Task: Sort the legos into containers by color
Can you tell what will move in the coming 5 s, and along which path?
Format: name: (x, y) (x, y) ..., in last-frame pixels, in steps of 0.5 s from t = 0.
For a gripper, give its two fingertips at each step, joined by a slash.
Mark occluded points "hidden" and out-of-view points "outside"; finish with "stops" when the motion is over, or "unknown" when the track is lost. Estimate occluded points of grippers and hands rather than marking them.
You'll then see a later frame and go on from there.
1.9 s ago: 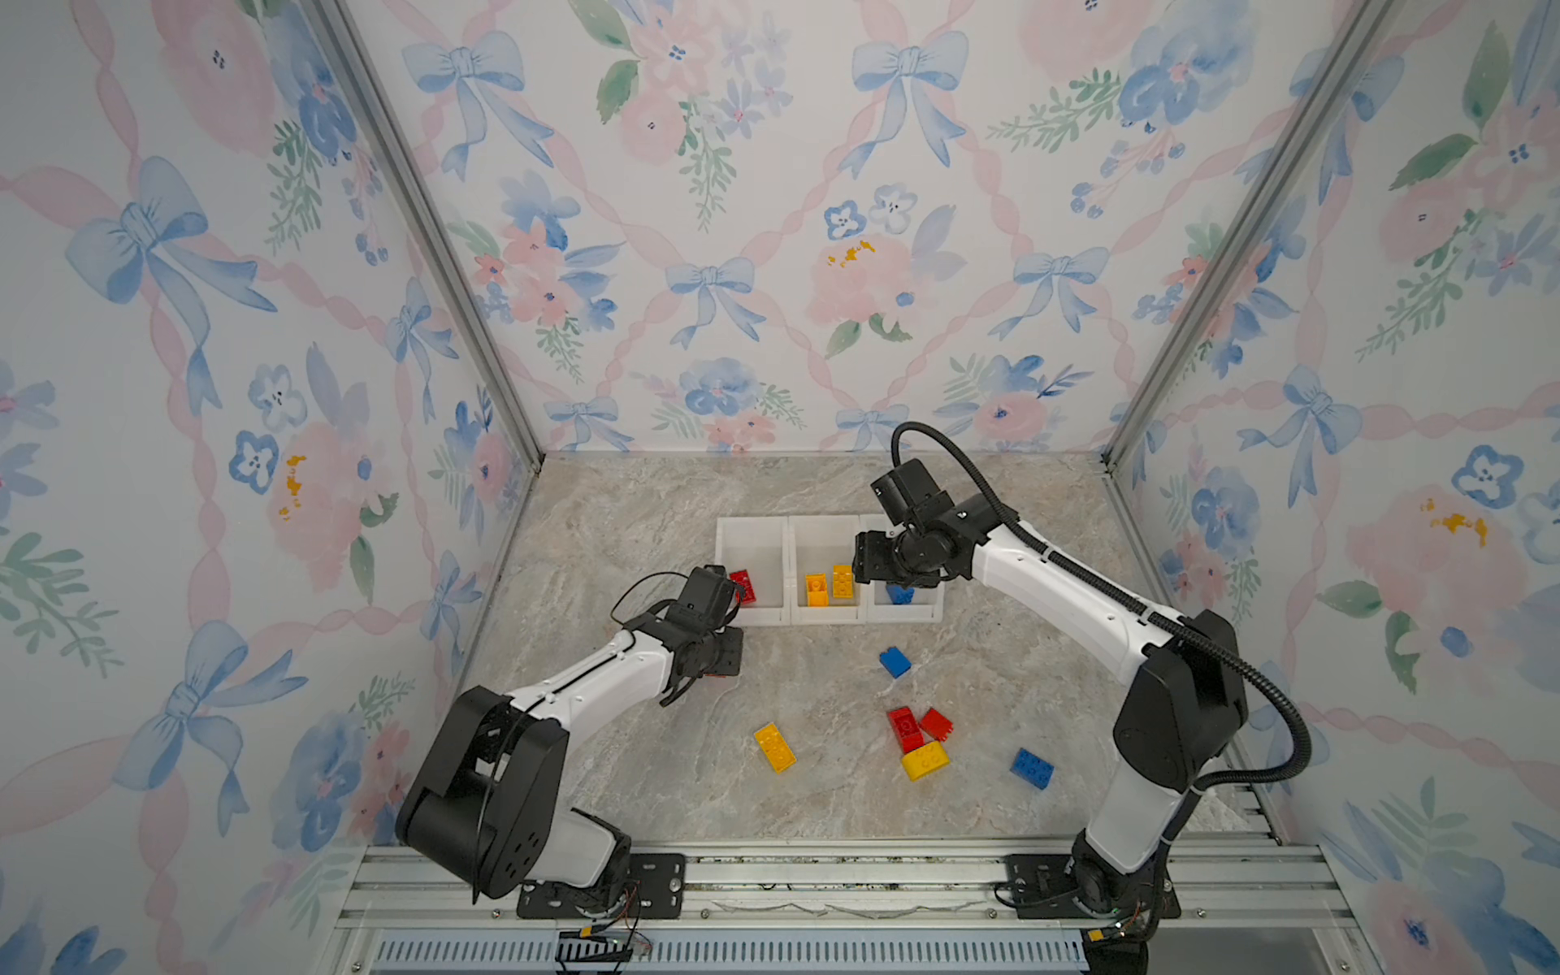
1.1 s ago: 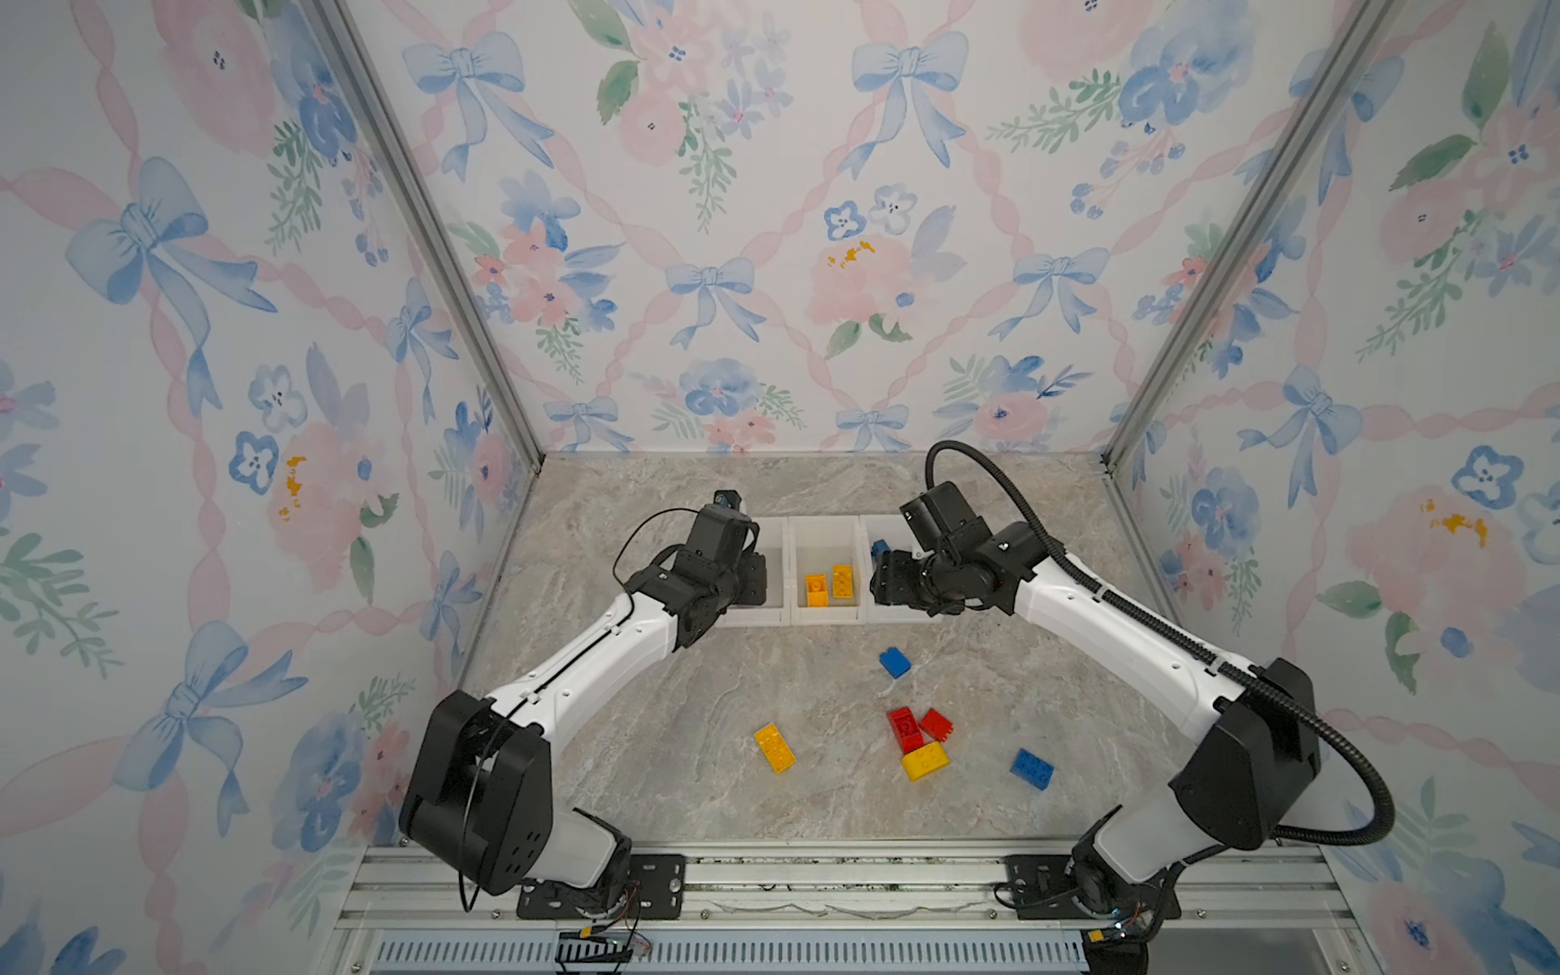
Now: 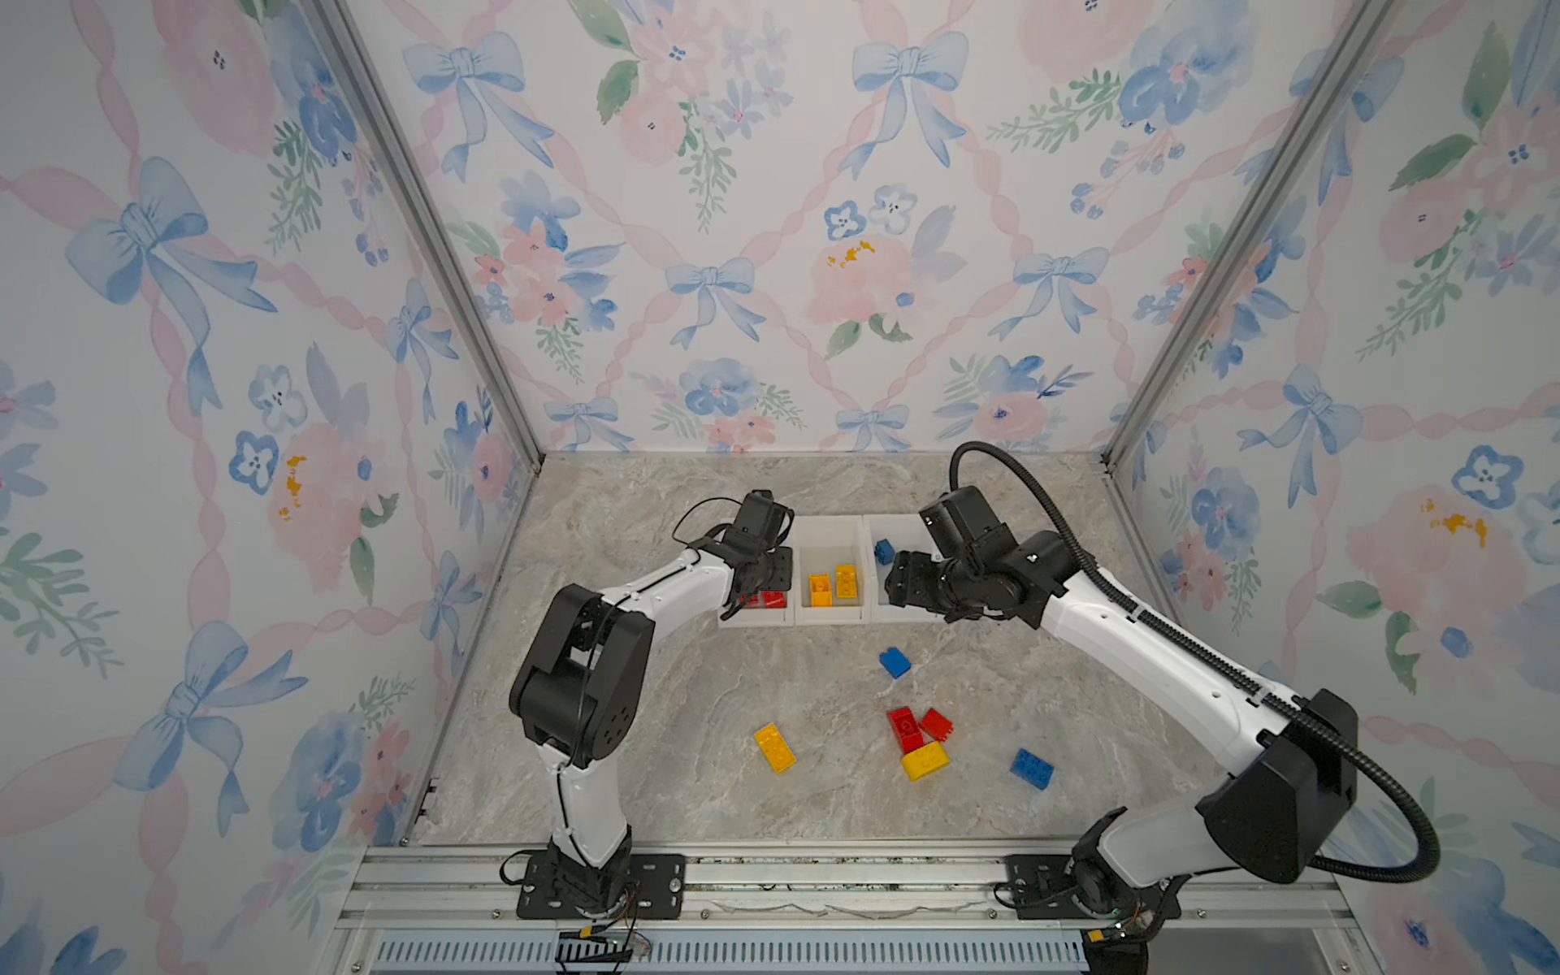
robot's left gripper: (761, 568)/(786, 569) (757, 565)/(788, 566) (746, 555)/(787, 554) (730, 566)/(780, 564) (718, 572)/(773, 568) (714, 577)/(770, 572) stops
robot's right gripper: (886, 585)/(932, 594) (884, 589)/(931, 598) (889, 629)/(935, 632) (878, 656)/(921, 648) (874, 668)/(914, 657) (871, 663)/(904, 652) (877, 666)/(907, 656) (879, 669)/(899, 662) (883, 665)/(901, 659) (888, 635)/(906, 629) (902, 588)/(920, 585)

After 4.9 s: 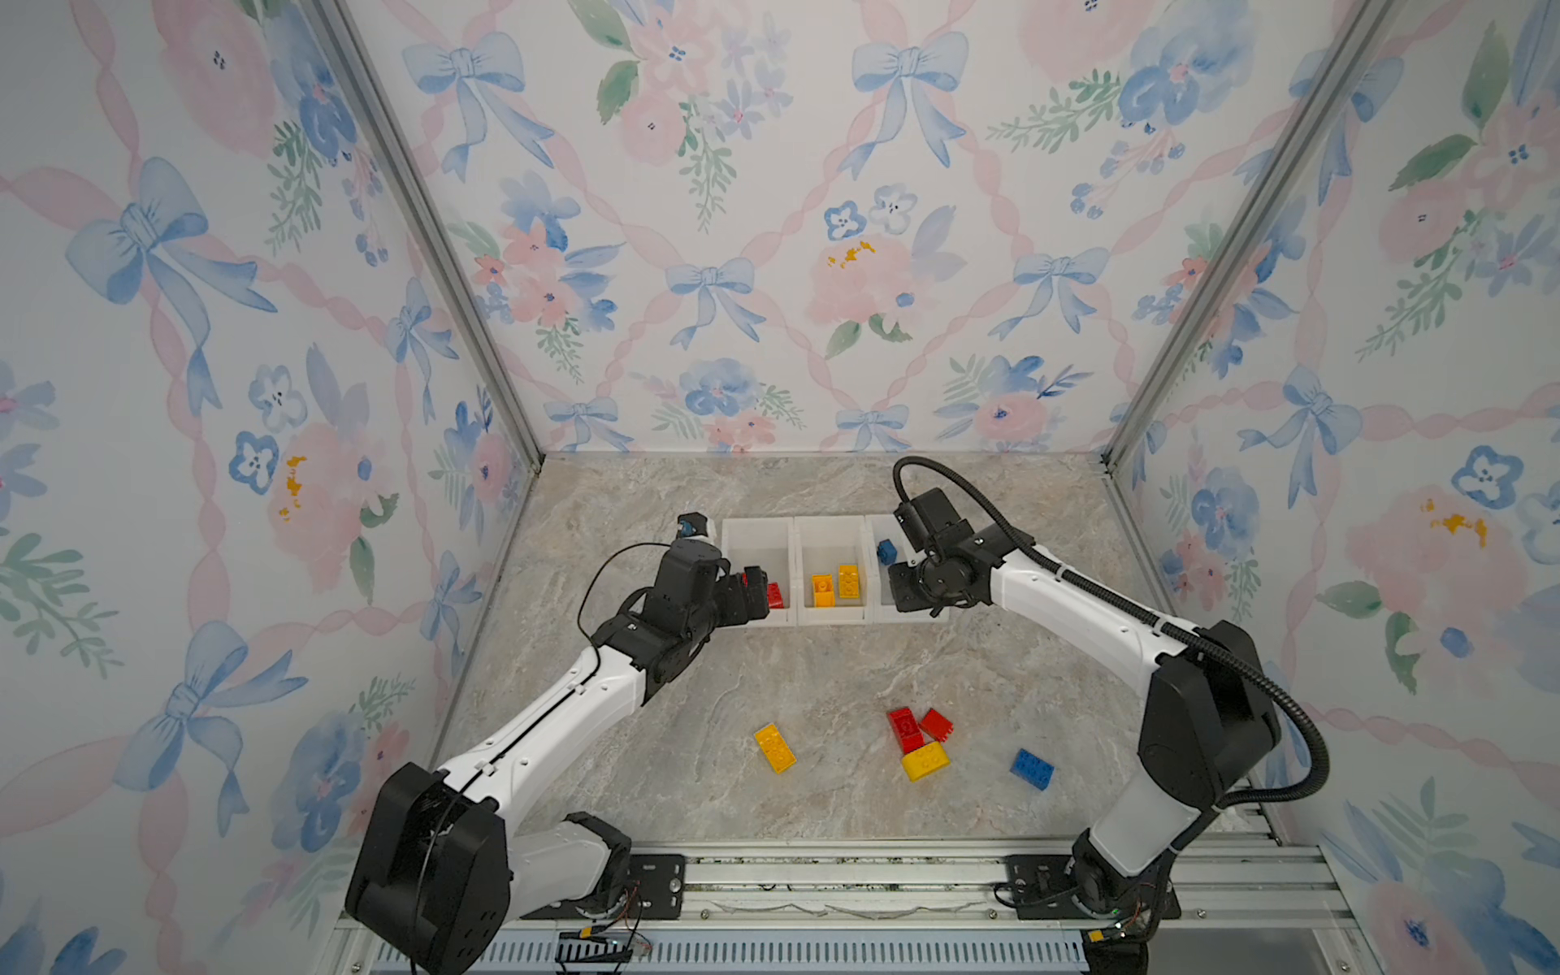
robot's right gripper: (898, 593)/(917, 589) (903, 588)/(921, 586) (900, 560)/(917, 558) (893, 552)/(920, 548) (900, 554)/(930, 550) (919, 587)/(957, 585) (944, 640)/(997, 646) (968, 684)/(1029, 704) (996, 721)/(1057, 756) (1001, 735)/(1061, 775) (1004, 745)/(1049, 774)

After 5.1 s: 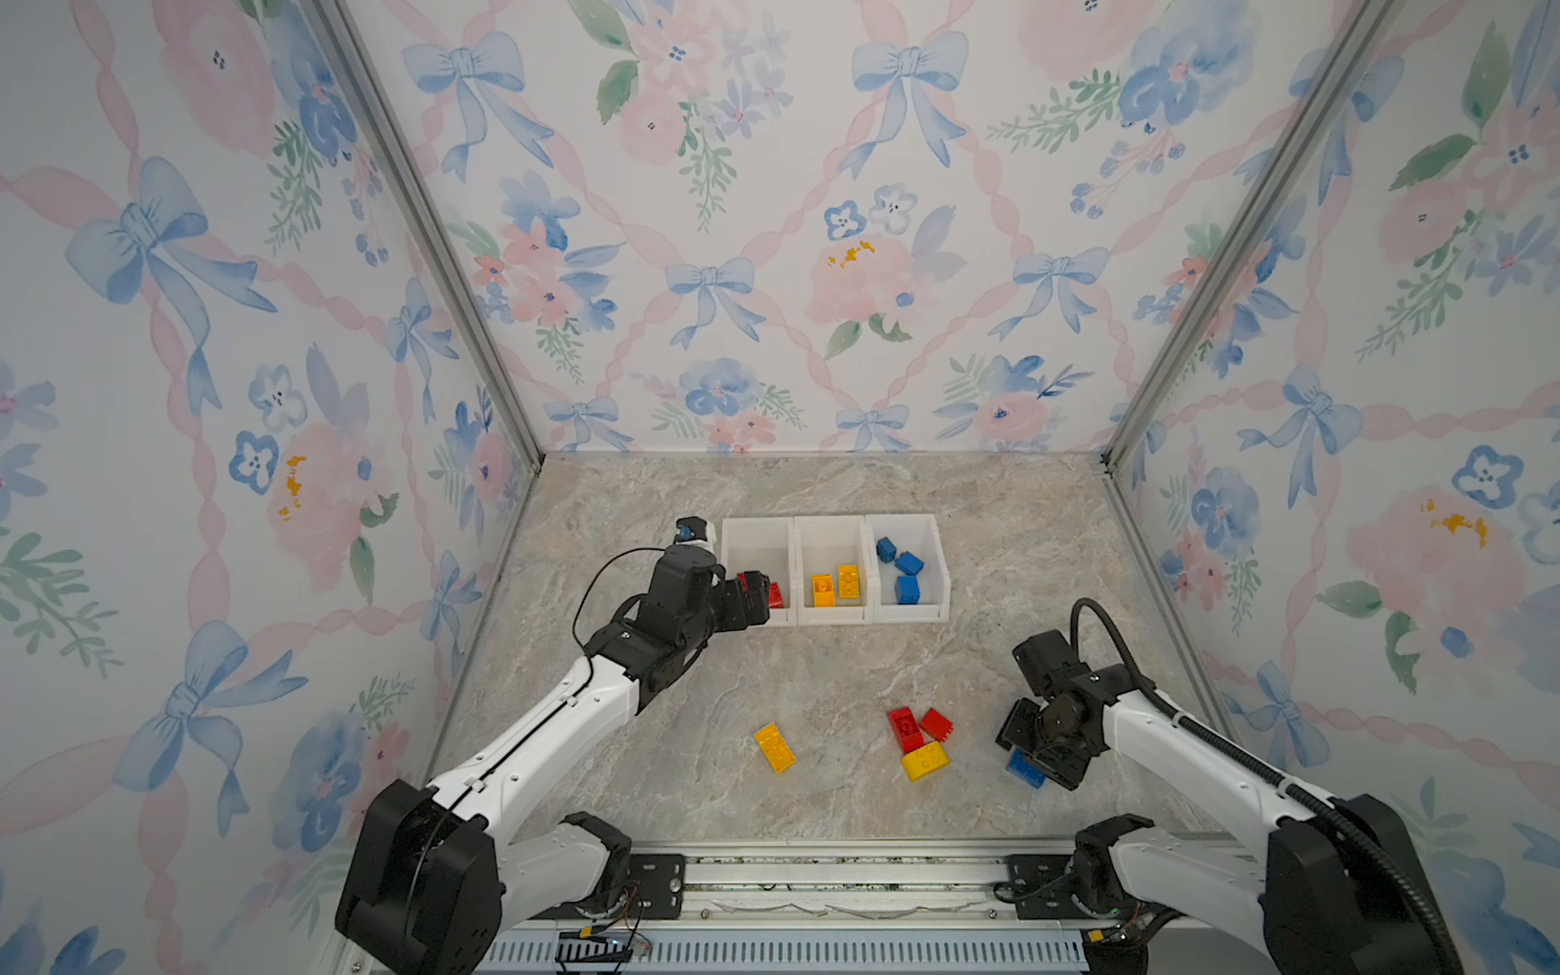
large blue lego brick: (1029, 768) (1023, 762) (1012, 735) (974, 655) (923, 578) (913, 561) (906, 562) (899, 578) stops
robot's left gripper: (709, 589)/(768, 582) (709, 590)/(767, 583) (709, 590)/(767, 583) (705, 597)/(764, 590) (701, 600)/(759, 591) (699, 600)/(757, 590) (698, 600)/(756, 589) (698, 601)/(756, 590) (698, 616)/(756, 606) (728, 664)/(784, 651) (743, 740)/(794, 719)
robot's right gripper: (1006, 747)/(1046, 773) (1010, 750)/(1039, 769) (1004, 723)/(1033, 742) (961, 638)/(989, 655) (912, 557)/(937, 573) (899, 541)/(921, 557) (897, 530)/(926, 551) (894, 529)/(926, 551) (894, 554)/(933, 575) (906, 594)/(959, 611) (912, 625)/(969, 634)

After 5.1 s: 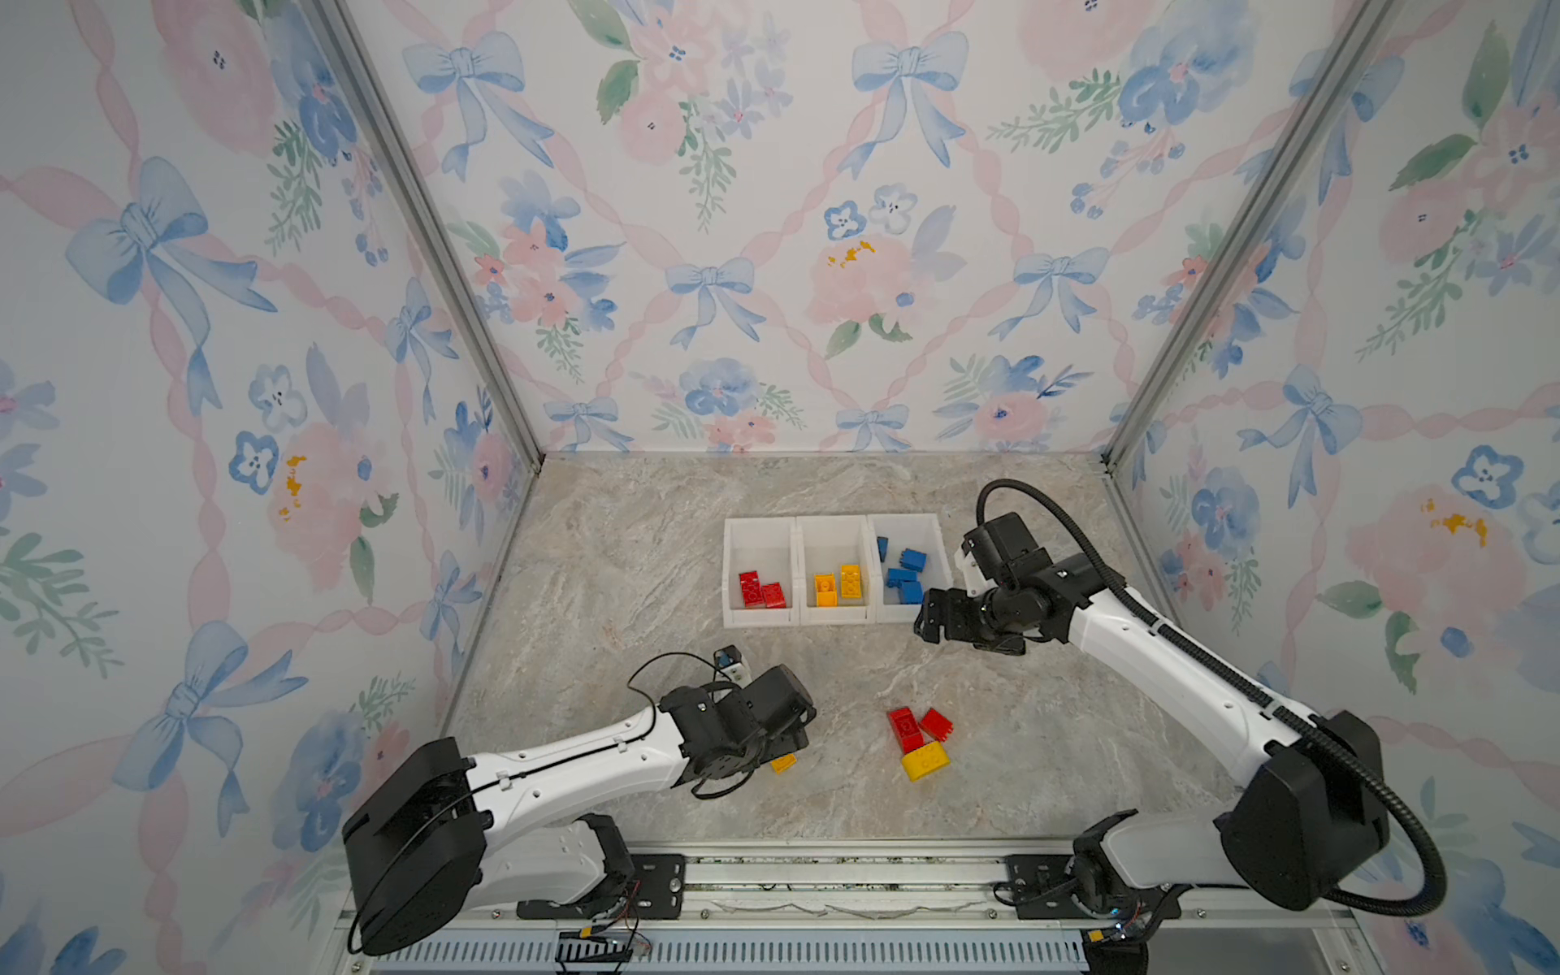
long yellow lego brick: (773, 748) (773, 748) (776, 747) (792, 718) (825, 653) (834, 610) (843, 567) (846, 559) (846, 561) hidden (846, 561)
robot's left gripper: (745, 746)/(795, 725) (758, 752)/(803, 733) (762, 750)/(790, 738) (779, 730)/(797, 724) (826, 625)/(844, 620) (839, 543)/(856, 541) (844, 546)/(860, 545) (838, 548)/(867, 546) (841, 539)/(872, 538) (828, 561)/(862, 558) (794, 584)/(836, 577)
robot's right gripper: (917, 628)/(973, 638) (932, 625)/(988, 637) (933, 624)/(988, 636) (935, 625)/(990, 639) (948, 619)/(1003, 637) (959, 619)/(1016, 639) (970, 620)/(1029, 642) (971, 624)/(1030, 646) (968, 628)/(1026, 649) (941, 653)/(1000, 663) (914, 704)/(973, 700)

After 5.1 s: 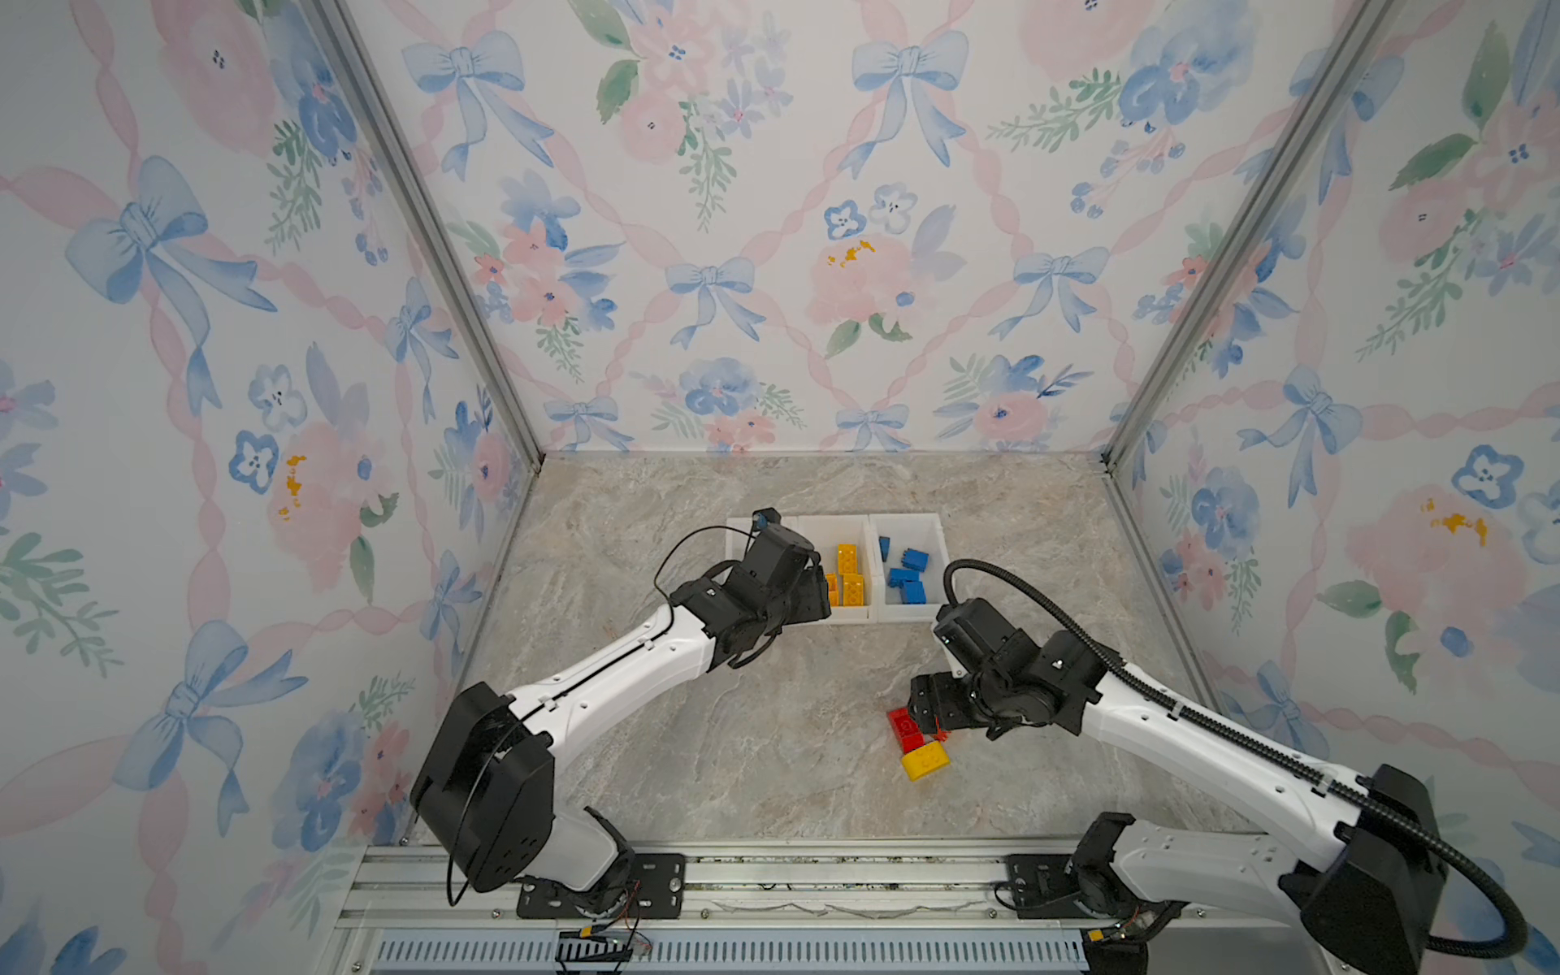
long red lego brick: (904, 729) (904, 729) (904, 729) (890, 714) (876, 698) (844, 651) (812, 595) (798, 564) (791, 554) (786, 551) (779, 565)
robot's left gripper: (783, 595)/(826, 588) (754, 623)/(800, 613) (740, 632)/(788, 620) (734, 633)/(782, 619) (727, 631)/(776, 616) (715, 640)/(766, 623) stops
robot's right gripper: (910, 712)/(965, 706) (895, 731)/(938, 721) (879, 726)/(915, 716) (881, 730)/(908, 722) (872, 712)/(891, 706) (823, 636)/(841, 631) (795, 587)/(813, 583) (784, 554)/(801, 552) (784, 549)/(800, 547) (772, 547)/(788, 546) (764, 557)/(781, 556)

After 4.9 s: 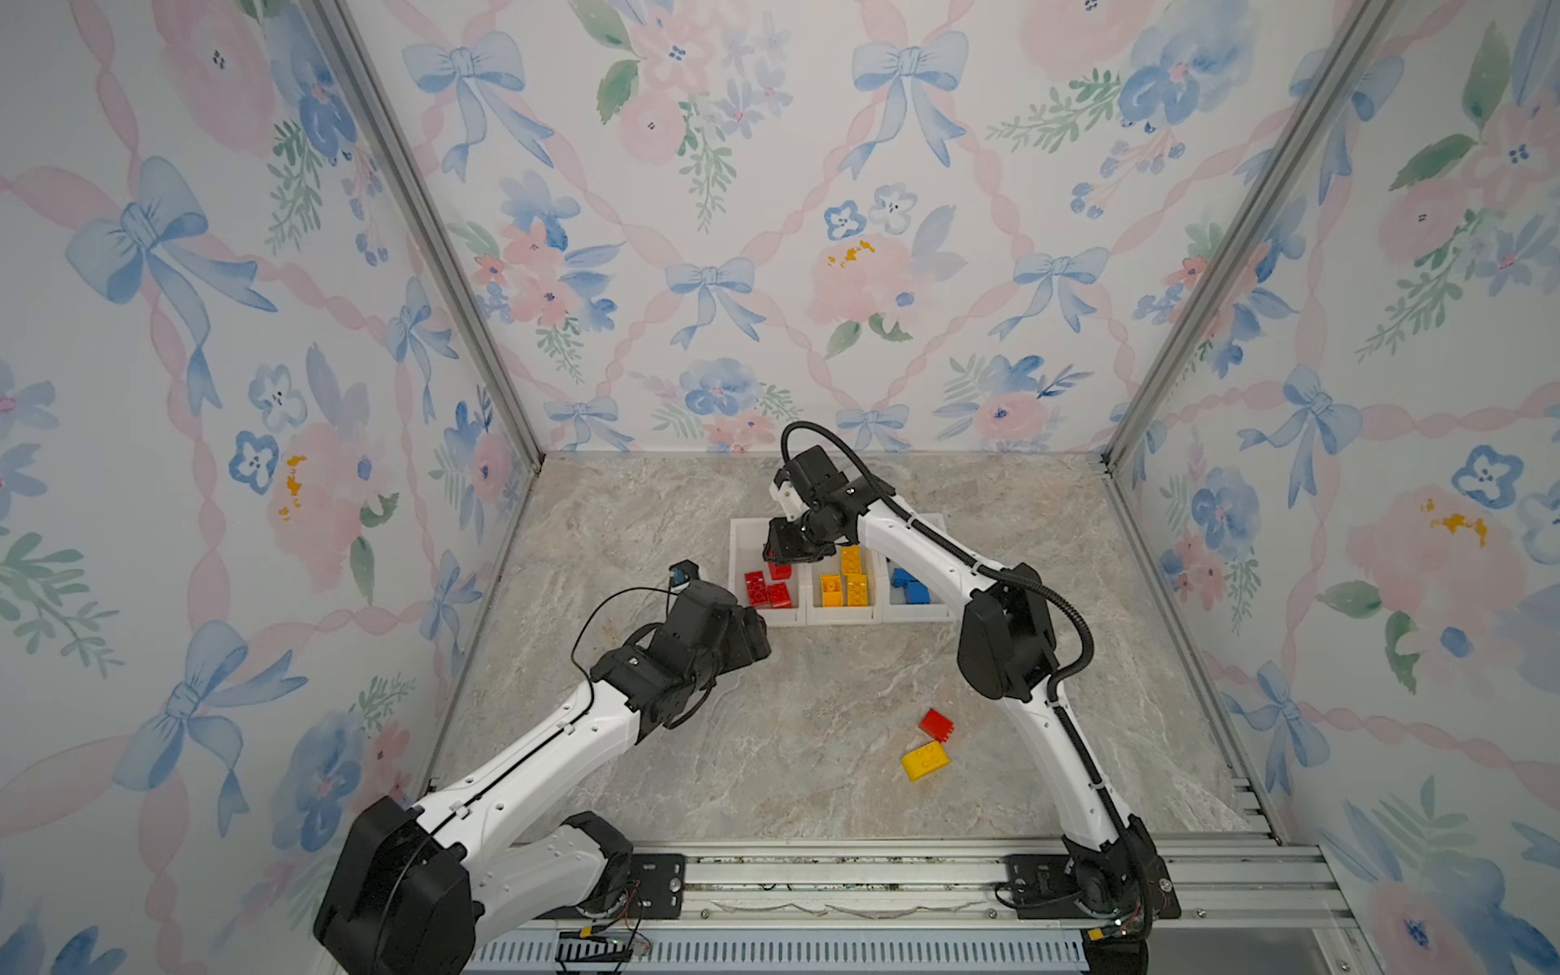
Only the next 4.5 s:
robot's right gripper: (765, 556)/(780, 555) (757, 557)/(782, 555) (788, 562)/(821, 559) (866, 641)/(903, 637) (916, 703)/(953, 692) (921, 717)/(952, 702) (921, 730)/(947, 715) stops

